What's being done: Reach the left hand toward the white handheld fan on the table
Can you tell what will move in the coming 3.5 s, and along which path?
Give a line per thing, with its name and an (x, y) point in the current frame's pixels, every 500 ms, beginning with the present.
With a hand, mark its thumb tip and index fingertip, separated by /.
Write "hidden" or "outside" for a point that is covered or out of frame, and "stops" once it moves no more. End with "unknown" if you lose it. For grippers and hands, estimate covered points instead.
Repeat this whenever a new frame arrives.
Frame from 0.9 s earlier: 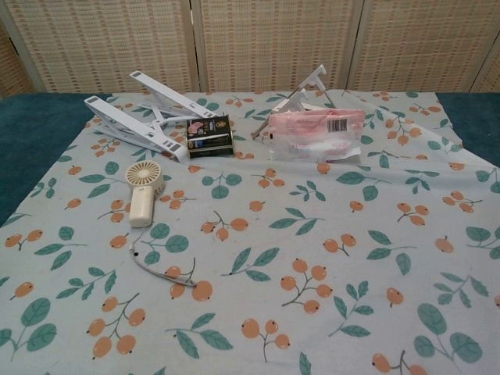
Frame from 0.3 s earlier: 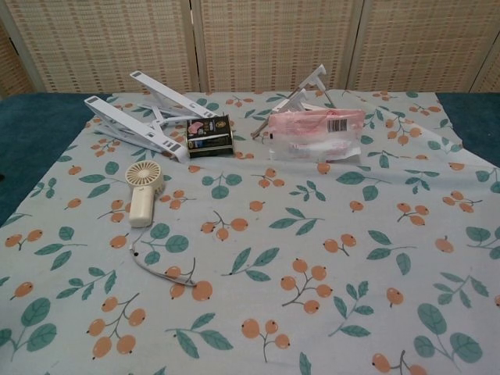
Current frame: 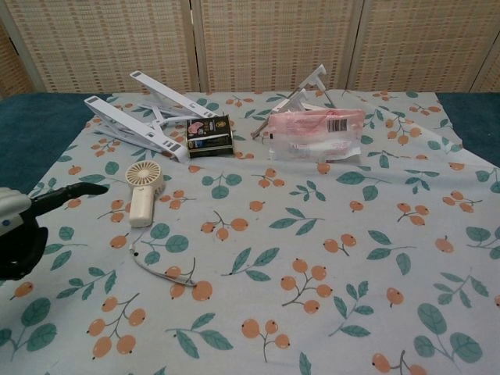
five-fingered robot hand: (42, 230)/(108, 190) (95, 217)/(142, 190) (102, 211)/(146, 185) (98, 213)/(143, 184) (98, 214)/(143, 188) (97, 217)/(142, 189) (90, 202)/(137, 163) outside

